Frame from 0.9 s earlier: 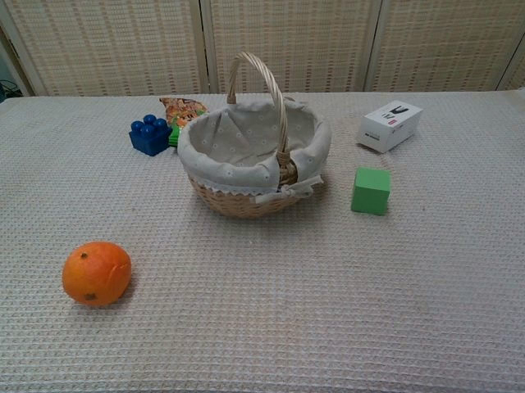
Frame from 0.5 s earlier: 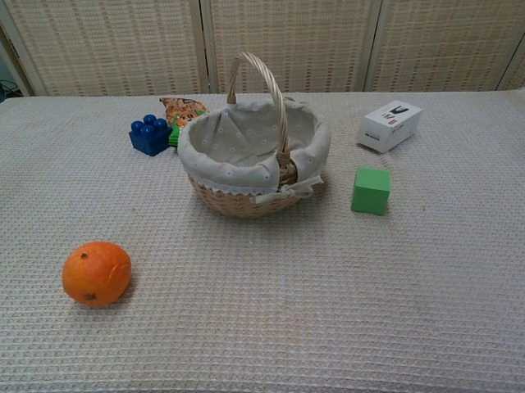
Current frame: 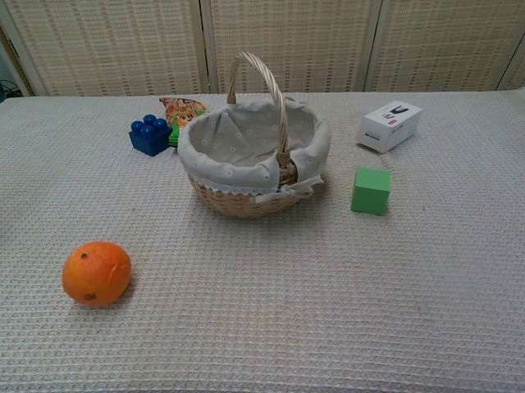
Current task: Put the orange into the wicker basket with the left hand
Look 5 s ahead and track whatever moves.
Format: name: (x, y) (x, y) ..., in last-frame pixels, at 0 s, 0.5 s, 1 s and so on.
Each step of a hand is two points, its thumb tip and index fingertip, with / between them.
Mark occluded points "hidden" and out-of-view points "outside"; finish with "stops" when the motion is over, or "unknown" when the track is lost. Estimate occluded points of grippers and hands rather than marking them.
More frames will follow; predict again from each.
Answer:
orange: (97, 273) (97, 273) (97, 273) (97, 273) (98, 272) (102, 269) (102, 270) (100, 252) (91, 193) (100, 122) (175, 114)
left robot hand: outside (0, 274)/(6, 190) (26, 285)/(58, 202) (50, 298)/(93, 215) (76, 304)/(116, 223) (89, 300)/(127, 221) (94, 304)/(128, 239) (96, 284)/(126, 225) (87, 225)/(116, 168) (97, 154)/(124, 99) (171, 146)/(194, 88)

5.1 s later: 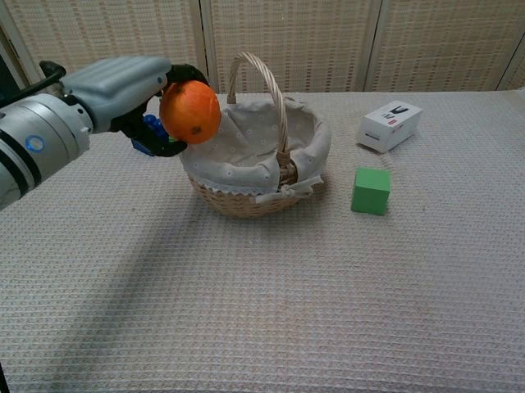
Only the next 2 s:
orange: (189, 112) (207, 116) (202, 115) (244, 150) (255, 156)
left robot hand: (185, 145)/(208, 86) (204, 147)/(220, 89) (200, 146)/(217, 79) (179, 146)/(197, 76) (47, 148)/(79, 79)

